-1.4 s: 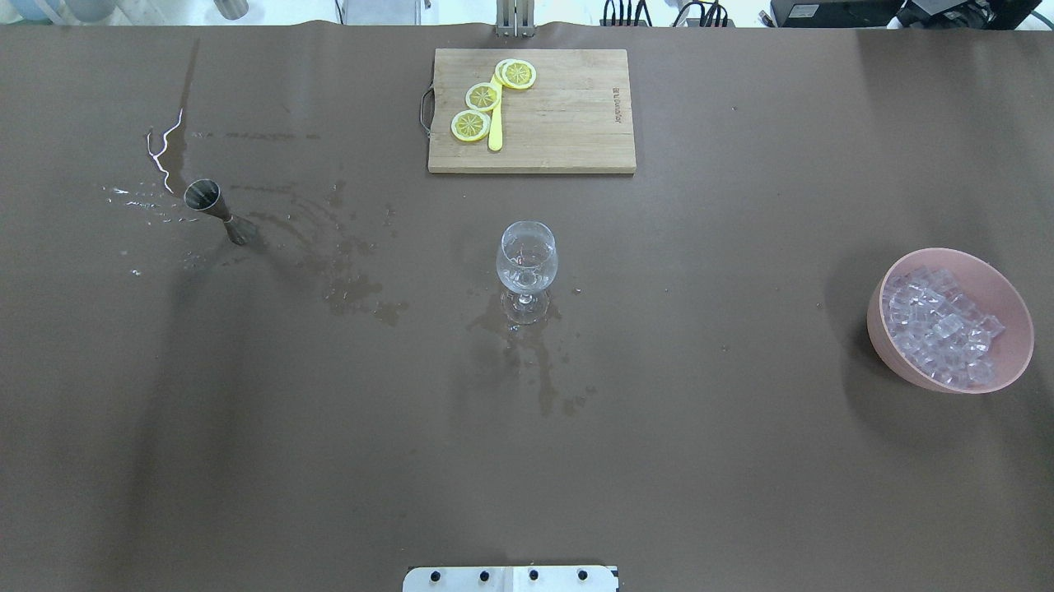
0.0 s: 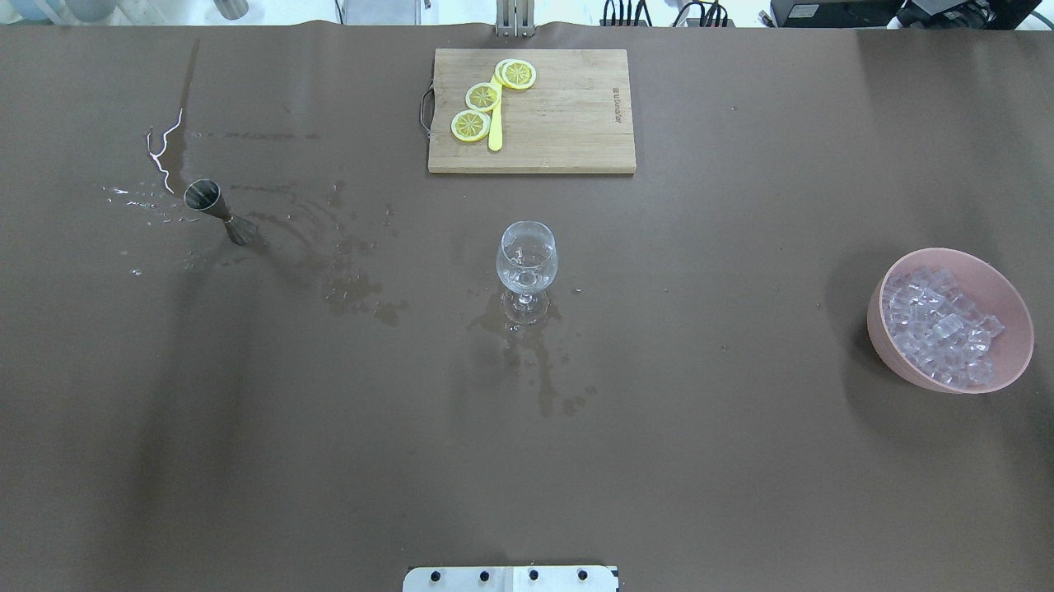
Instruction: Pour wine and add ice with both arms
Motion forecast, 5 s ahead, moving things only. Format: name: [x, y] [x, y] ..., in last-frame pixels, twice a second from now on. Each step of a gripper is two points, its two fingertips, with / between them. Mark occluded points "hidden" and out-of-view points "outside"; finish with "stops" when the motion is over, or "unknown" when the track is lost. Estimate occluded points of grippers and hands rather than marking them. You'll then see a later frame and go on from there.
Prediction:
robot's left gripper: outside outside outside outside outside outside outside outside outside [51, 187]/[129, 174] [104, 239]/[176, 231]

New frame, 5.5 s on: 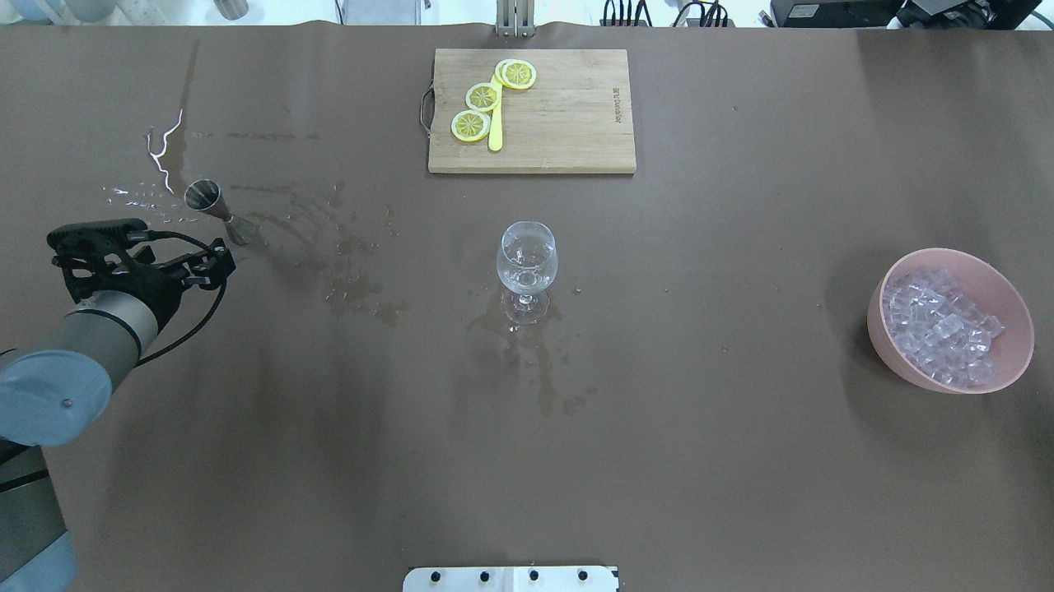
steel jigger: [219, 212] [219, 212] [219, 212] [219, 212] [219, 212] [219, 212] [219, 212] [219, 210] [220, 206] [221, 202] [228, 185]
robot's left gripper: [157, 250]/[223, 244] [189, 245]/[252, 239] [198, 245]/[258, 240] [201, 239]/[259, 236] [196, 226]/[254, 224] [196, 211]/[254, 207] [200, 209]/[254, 205] [213, 207]/[256, 203] [217, 202]/[253, 199] [220, 194]/[242, 192] [225, 172]/[238, 170]

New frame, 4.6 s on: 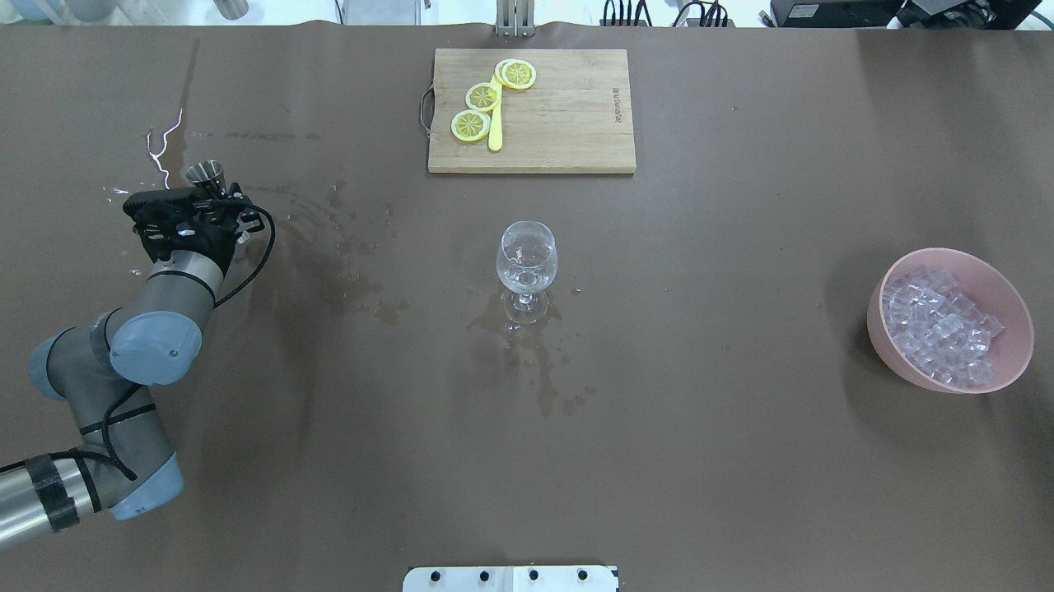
steel jigger: [221, 201] [230, 179] [240, 158] [259, 140] [293, 127] [325, 117] [378, 139] [429, 191] [463, 230] [471, 248] [472, 251]
robot's left gripper: [222, 189]/[240, 188] [228, 163]/[240, 162] [242, 140]/[255, 139] [272, 124]/[285, 124] [309, 113]/[323, 114] [339, 105]/[353, 107] [397, 127]/[410, 131] [456, 189]/[467, 196] [490, 225]/[500, 234] [490, 244]/[500, 255] [486, 250]/[496, 261]

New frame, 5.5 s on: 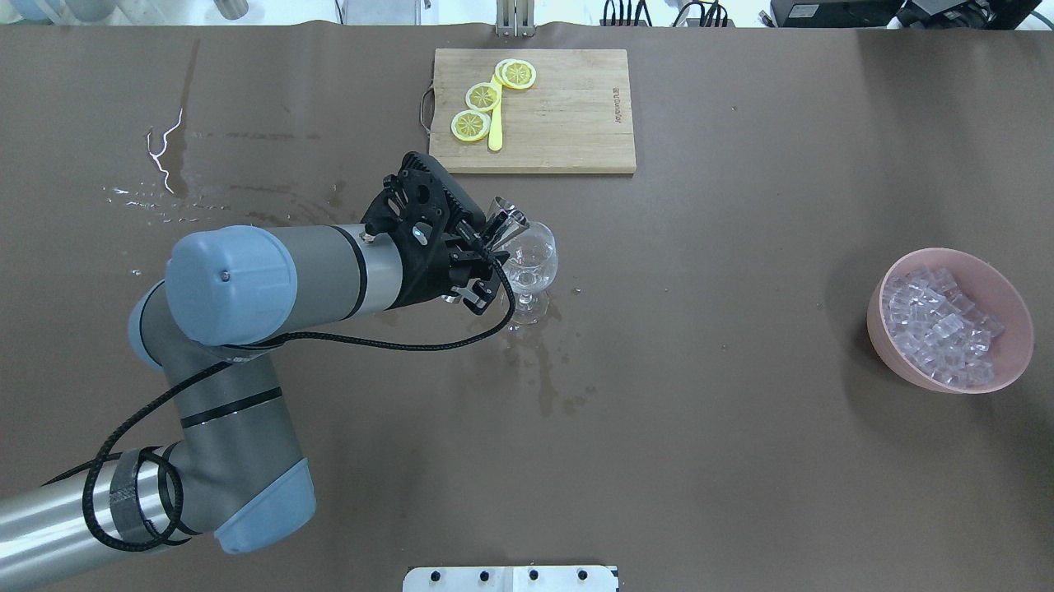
steel jigger: [483, 250] [478, 248] [473, 246] [467, 241] [463, 233] [464, 227] [451, 224] [452, 208] [403, 163] [315, 127] [224, 93]
robot's left gripper: [495, 247]/[504, 258] [488, 245]/[497, 257] [488, 243]/[498, 256] [473, 237]/[482, 250] [463, 227]/[472, 241] [465, 223]/[474, 237] [448, 226]/[456, 241] [453, 208]/[460, 224] [404, 166]/[415, 179] [333, 128]/[346, 137] [218, 85]/[232, 92]

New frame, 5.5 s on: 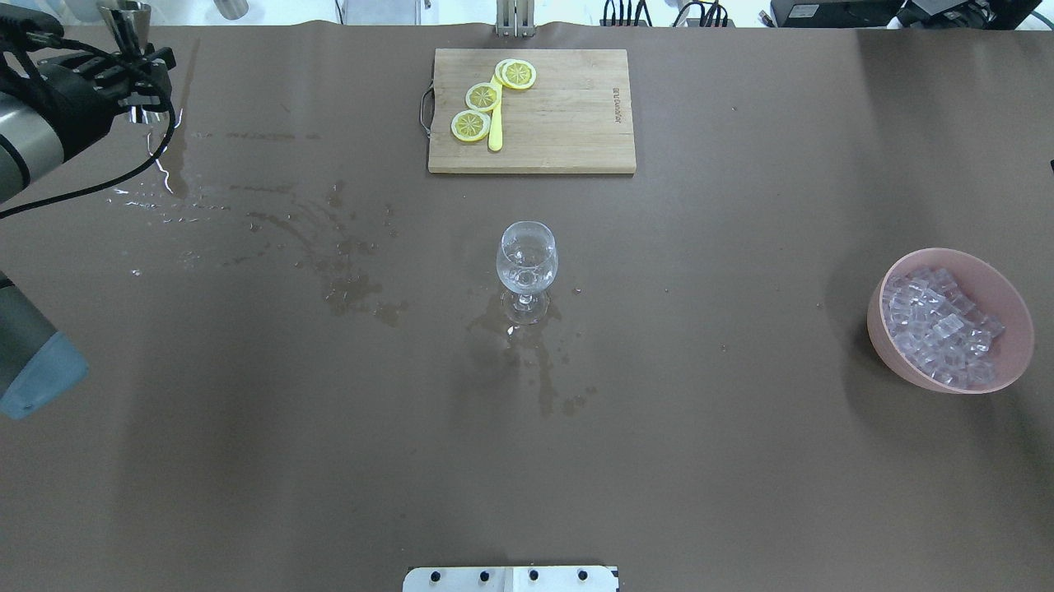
steel jigger: [133, 59] [130, 95] [126, 132] [136, 155] [153, 172] [158, 171] [156, 168] [156, 172] [159, 173] [157, 172] [146, 159]
robot's left gripper: [154, 50]/[169, 54] [137, 79]/[151, 80] [134, 121]/[147, 122] [143, 138]/[156, 140] [161, 164]/[174, 167] [174, 164]/[186, 167] [172, 161]/[184, 163] [173, 168]/[185, 170] [178, 170]/[190, 171] [177, 171]/[188, 172] [163, 150]/[175, 151]

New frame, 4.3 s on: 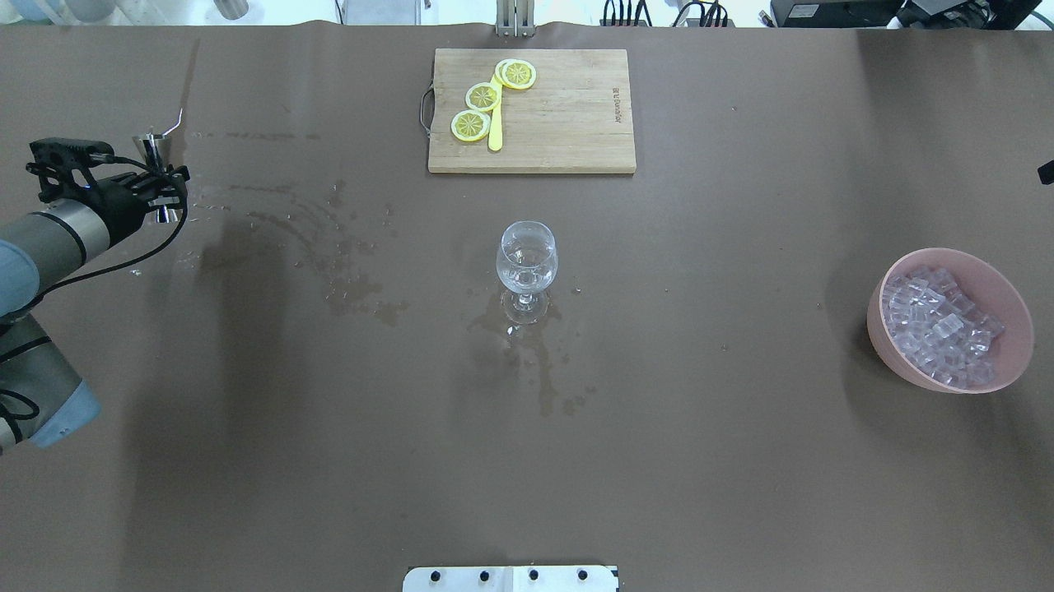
steel jigger: [160, 176] [151, 165] [131, 142] [114, 133] [107, 128] [125, 132] [134, 137] [143, 145] [150, 155] stops
robot's left gripper: [177, 171]/[189, 173] [169, 160]/[181, 160] [146, 133]/[158, 134] [121, 116]/[134, 116] [114, 116]/[126, 115] [137, 121]/[150, 119] [145, 126]/[157, 124] [152, 133]/[164, 132] [160, 147]/[172, 146] stops

